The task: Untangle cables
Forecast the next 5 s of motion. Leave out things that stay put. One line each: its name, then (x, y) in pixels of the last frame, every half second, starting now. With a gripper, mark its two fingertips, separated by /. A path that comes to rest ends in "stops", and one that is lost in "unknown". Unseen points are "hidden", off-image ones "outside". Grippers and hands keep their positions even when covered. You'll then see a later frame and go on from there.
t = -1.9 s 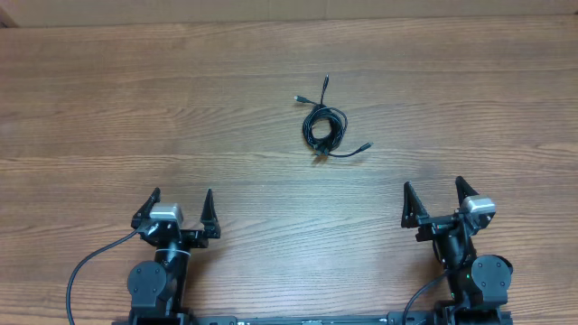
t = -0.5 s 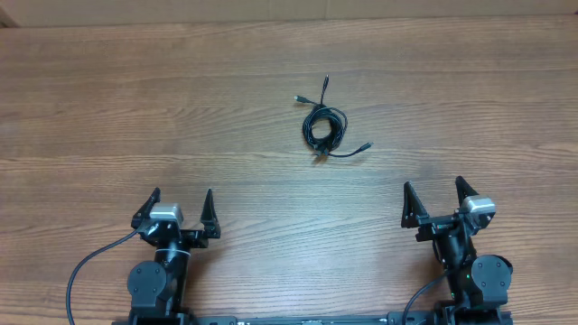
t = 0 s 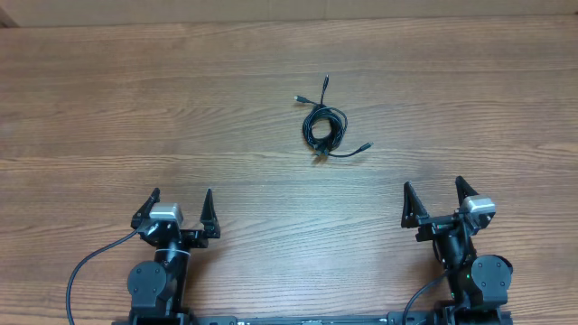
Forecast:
long black cable: (325, 127) (325, 127) (325, 127) (325, 127) (325, 127) (325, 127) (325, 127) (325, 127) (325, 127) (323, 130) (316, 140)
short black cable: (323, 126) (323, 126) (323, 126) (323, 126) (323, 126) (323, 126) (323, 126) (323, 126) (323, 126) (322, 130) (315, 139)
robot's left gripper: (161, 190)/(208, 191) (161, 190)/(208, 191) (161, 196)/(208, 195) (164, 191)/(211, 191) (171, 186)/(217, 183) (182, 134)/(226, 129) (234, 103)/(278, 101) (297, 124)/(331, 127) (296, 135)/(316, 137) (297, 138)/(308, 139) (297, 144)/(298, 144)
robot's right gripper: (409, 184)/(455, 178) (409, 184)/(455, 178) (415, 185)/(460, 185) (416, 179)/(460, 184) (412, 161)/(457, 170) (398, 149)/(440, 155) (398, 150)/(439, 156) stops

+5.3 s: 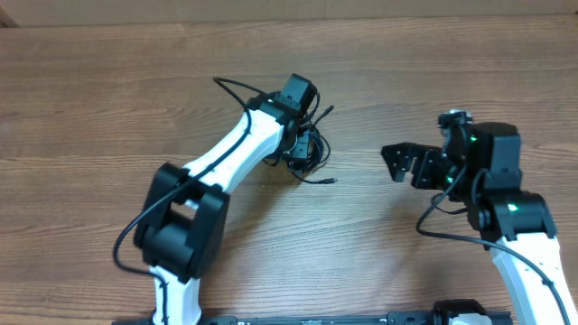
long black cable: (308, 150) (307, 153) (304, 156) (304, 156) (306, 157) (309, 155) (310, 153) (307, 151) (304, 126) (262, 137) (268, 141)
short black cable: (307, 148) (306, 152) (303, 154) (303, 154) (304, 155) (308, 154) (309, 152) (305, 151) (301, 126) (260, 137) (266, 141)
robot's left gripper: (288, 151)/(288, 151) (276, 151)/(297, 153) (250, 144)/(279, 140) (256, 149)/(287, 143) (269, 151)/(297, 146) (279, 152)/(297, 149) (291, 146)/(300, 144) (285, 152)/(285, 152) (258, 122)/(258, 122) (260, 129)/(260, 129) (255, 119)/(255, 119)
robot's right gripper: (382, 151)/(421, 154) (340, 154)/(373, 152) (319, 158)/(348, 154) (316, 154)/(332, 150) (321, 156)/(329, 154) (331, 156)/(331, 156) (333, 156)/(333, 156) (335, 157)/(335, 157) (348, 122)/(348, 122) (325, 106)/(326, 105) (370, 126)/(379, 126)

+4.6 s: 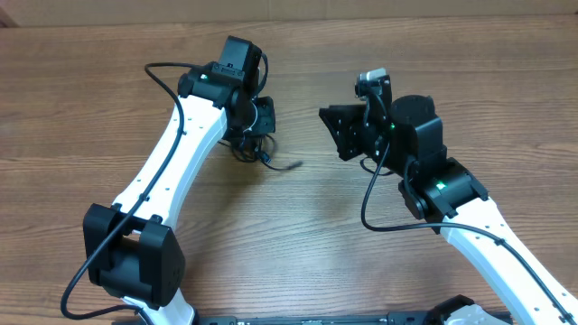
long black cable: (252, 142) (273, 141) (292, 151) (300, 158) (297, 158) (293, 158) (292, 156) (303, 143) (281, 136) (278, 129) (281, 129)
short black cable: (250, 142) (270, 141) (290, 151) (298, 157) (296, 158) (292, 159) (291, 158) (301, 144) (274, 134) (264, 128) (264, 132)
robot's left gripper: (261, 129)/(261, 129) (258, 116)/(258, 116) (247, 126)/(274, 124) (265, 146)/(293, 142) (275, 147)/(275, 147) (261, 130)/(261, 130) (281, 148)/(281, 148) (297, 132)/(297, 132) (238, 127)/(238, 127) (216, 114)/(217, 114) (268, 115)/(269, 115)
robot's right gripper: (325, 113)/(330, 111) (378, 124)/(387, 125) (382, 122)/(398, 125) (382, 121)/(399, 125) (382, 121)/(399, 125) (382, 121)/(399, 125) (339, 138)/(366, 140) (322, 153)/(336, 155) (384, 154)/(384, 154) (390, 109)/(399, 112) (362, 116)/(383, 119)

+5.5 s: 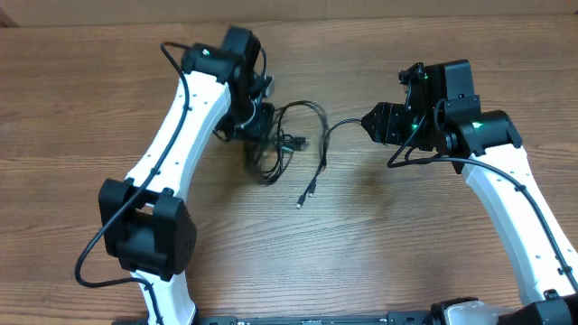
long black cable: (285, 144) (285, 147) (286, 147) (288, 147) (288, 148) (289, 149) (288, 151) (288, 151) (289, 152) (294, 151) (301, 149)
short black cable: (270, 153) (269, 159) (271, 159) (274, 158) (276, 157) (277, 157) (276, 159) (275, 159) (274, 161) (277, 162) (281, 162)
robot's left gripper: (254, 137)/(265, 138) (232, 130)/(256, 132) (237, 159)/(253, 157) (258, 160)/(258, 160) (281, 154)/(281, 154) (263, 155)/(264, 155) (268, 160)/(268, 160) (270, 161)/(270, 161) (269, 163)/(269, 163) (231, 134)/(234, 134) (222, 132)/(238, 129)
robot's right gripper: (365, 123)/(389, 126) (365, 124)/(390, 128) (365, 125)/(390, 128) (353, 127)/(378, 130) (309, 135)/(331, 148) (290, 147)/(307, 162) (291, 137)/(305, 154) (286, 139)/(296, 155) (286, 154)/(286, 154) (335, 154)/(335, 154) (340, 136)/(344, 139)

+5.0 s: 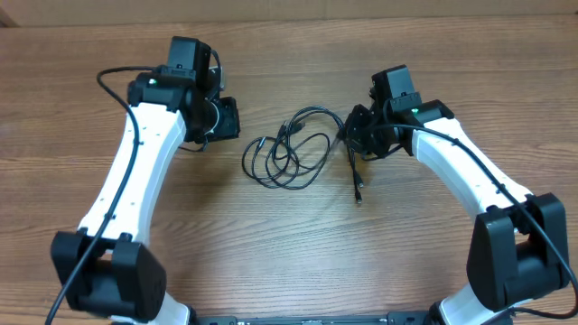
long black cable: (301, 149) (301, 149) (303, 149) (304, 149) (321, 138) (314, 135) (288, 141) (283, 142) (277, 142) (294, 95) (296, 66)
short black cable: (281, 162) (281, 162) (282, 162) (280, 162) (277, 147) (253, 144) (219, 155) (221, 157) (232, 158) (276, 116) (287, 96)
robot's left gripper: (222, 132)/(238, 129) (253, 156)/(268, 152) (273, 162)/(286, 159) (269, 166)/(269, 166) (217, 132)/(217, 132) (182, 137)/(183, 137) (156, 136)/(163, 131) (227, 137)/(252, 137) (264, 154)/(268, 155) (281, 41)/(281, 41) (287, 32)/(287, 32)
robot's right gripper: (340, 136)/(344, 139) (304, 140)/(324, 150) (299, 147)/(307, 152) (324, 166)/(324, 166) (352, 162)/(352, 162) (390, 74)/(390, 74) (423, 63)/(436, 67) (407, 74)/(431, 80) (406, 77)/(431, 84) (400, 77)/(425, 84) (349, 92)/(371, 90)

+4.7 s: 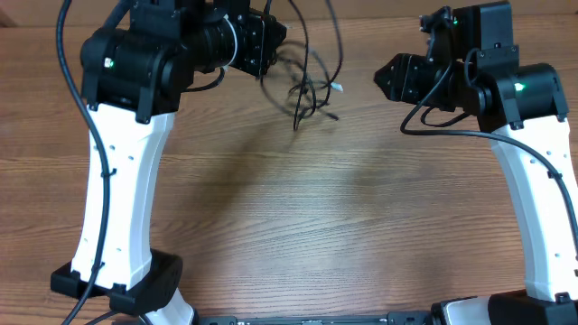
long black cable: (307, 63) (289, 68) (299, 66) (294, 56) (253, 67) (216, 115) (232, 127) (238, 132) stops
short black cable: (303, 88) (276, 101) (286, 108) (289, 132) (295, 145) (292, 146) (292, 146) (292, 146) (294, 145) (359, 68) (470, 96)
robot's left gripper: (281, 32)/(282, 32) (291, 24)/(291, 24) (308, 21)/(308, 21) (309, 7)/(309, 7) (225, 8)/(225, 8) (210, 77)/(237, 74) (201, 109)/(236, 103) (184, 106)/(220, 97) stops
robot's right gripper: (378, 79)/(400, 83) (329, 107)/(352, 102) (306, 107)/(325, 103) (322, 83)/(344, 82) (331, 116)/(357, 115) (331, 118)/(360, 117) (323, 126)/(352, 117) (320, 132)/(341, 121) (337, 133)/(337, 133) (442, 29)/(442, 29) outside

